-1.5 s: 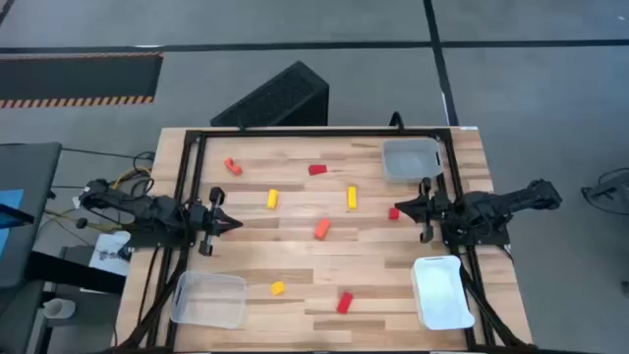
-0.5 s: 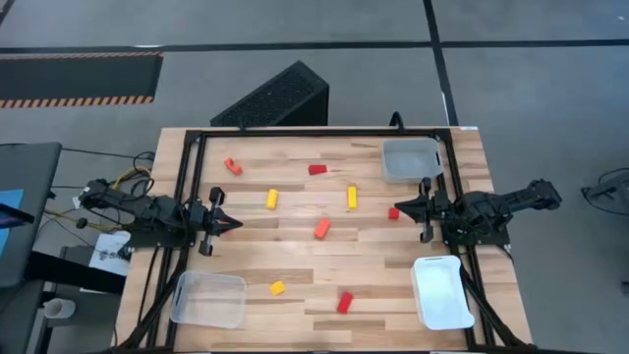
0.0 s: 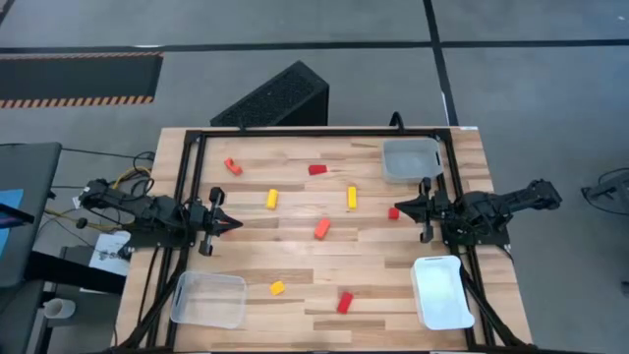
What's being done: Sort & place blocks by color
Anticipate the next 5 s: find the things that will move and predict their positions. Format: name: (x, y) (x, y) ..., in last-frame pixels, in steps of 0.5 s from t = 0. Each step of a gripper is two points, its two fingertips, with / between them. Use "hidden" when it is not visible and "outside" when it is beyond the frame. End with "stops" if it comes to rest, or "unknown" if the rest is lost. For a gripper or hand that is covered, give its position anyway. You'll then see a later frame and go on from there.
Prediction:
robot's right gripper: (394, 207)/(394, 205) (394, 207)/(394, 205) (394, 207)/(394, 205) (394, 207)/(394, 205) (394, 207)/(394, 205) (394, 207)/(394, 205) (394, 207)/(394, 205) (395, 207)/(395, 205) (396, 205)/(396, 203) (415, 188)/(415, 186) (414, 172)/(414, 171)

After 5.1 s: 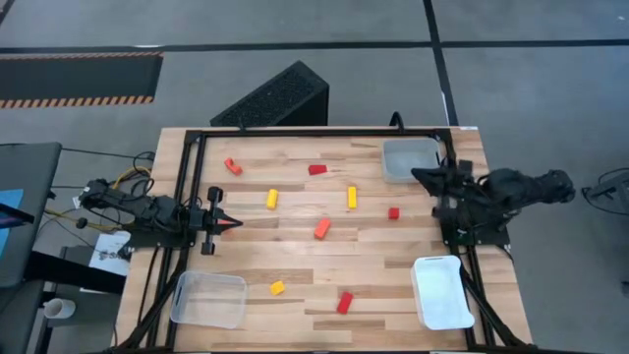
small red cube: (393, 213) hidden hidden hidden hidden (394, 213) (393, 213) (392, 213) (391, 214) (395, 225) (414, 256)
robot's right gripper: (409, 174)/(409, 171) (389, 187)/(396, 177) (390, 211)/(399, 199) (393, 213)/(403, 202) (390, 214)/(399, 205) (392, 219)/(400, 207) (390, 219)/(397, 207) (391, 217)/(395, 211) (388, 220)/(392, 213) (389, 232)/(389, 225) (418, 268)/(415, 259)

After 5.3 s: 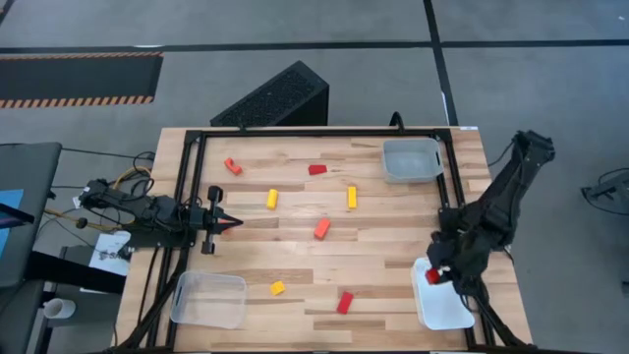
robot's left gripper: (243, 223)/(243, 223) (243, 223)/(243, 223) (243, 223)/(243, 223) (243, 223)/(243, 223) (243, 223)/(243, 223) (242, 222)/(242, 222) (243, 222)/(243, 223) (243, 221)/(243, 221) (243, 221)/(243, 221) (243, 220)/(243, 220) (244, 200)/(244, 200)
robot's right gripper: (437, 284)/(434, 275) (442, 290)/(440, 281) (436, 290)/(436, 278) (446, 297)/(448, 281) (418, 279)/(419, 267) (388, 263)/(388, 253) (365, 267)/(363, 257) (340, 274)/(336, 264) (342, 255)/(340, 248) (366, 229)/(365, 224) (374, 217)/(373, 211)

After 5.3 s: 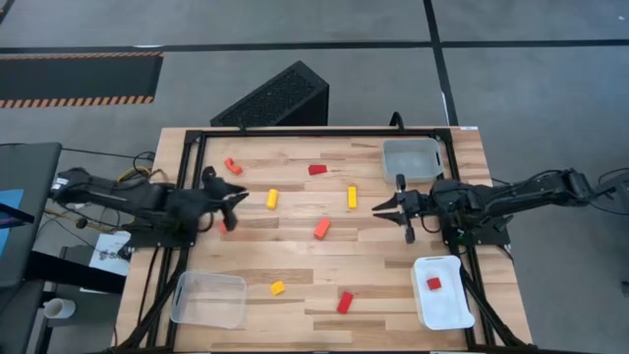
orange arch block: (233, 166) hidden hidden hidden hidden (231, 172) (227, 214) hidden hidden hidden hidden
robot's left gripper: (247, 188)/(249, 192) (237, 167)/(247, 179) (227, 165)/(238, 175) (234, 163)/(244, 173) (236, 171)/(242, 178) (237, 177)/(237, 177) (240, 203)/(240, 203) (222, 283)/(222, 283) (222, 305)/(222, 306) (219, 304)/(219, 304) (219, 301)/(220, 306)

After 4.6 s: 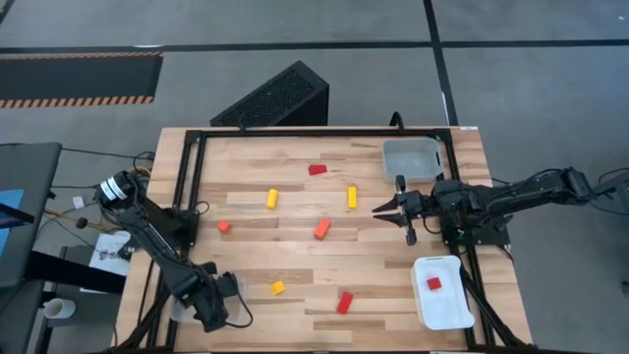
robot's left gripper: (218, 303)/(219, 303) (218, 301)/(220, 309) (233, 281)/(236, 294) (250, 218)/(256, 228) (281, 211)/(284, 220) (289, 198)/(290, 203) (281, 198)/(283, 202) stops
robot's right gripper: (373, 217)/(372, 211) (373, 217)/(372, 211) (373, 216)/(372, 211) (373, 214)/(372, 208) (371, 195)/(372, 191) (360, 192)/(362, 188) (346, 192)/(350, 188) (341, 196)/(355, 186) (345, 204)/(359, 195) (351, 203)/(357, 198) (348, 193)/(351, 190)

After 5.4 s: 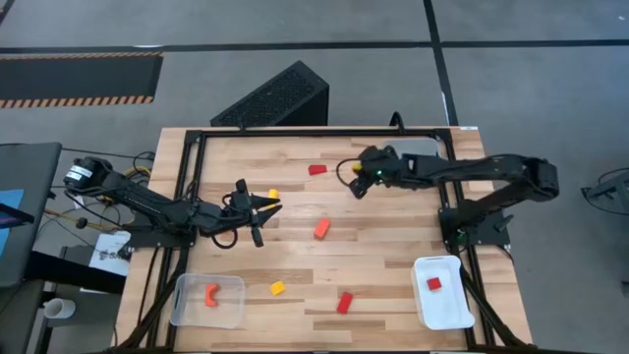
long yellow block: (361, 173) hidden hidden (411, 164) (406, 167) stops
robot's right gripper: (354, 170)/(359, 166) (386, 151)/(391, 148) (402, 154)/(408, 151) (402, 160)/(409, 157) (398, 161)/(409, 156) (370, 169)/(377, 161) (364, 189)/(370, 180) (362, 196)/(367, 187) (358, 195)/(363, 187) (356, 195)/(360, 189) (355, 198)/(359, 191)

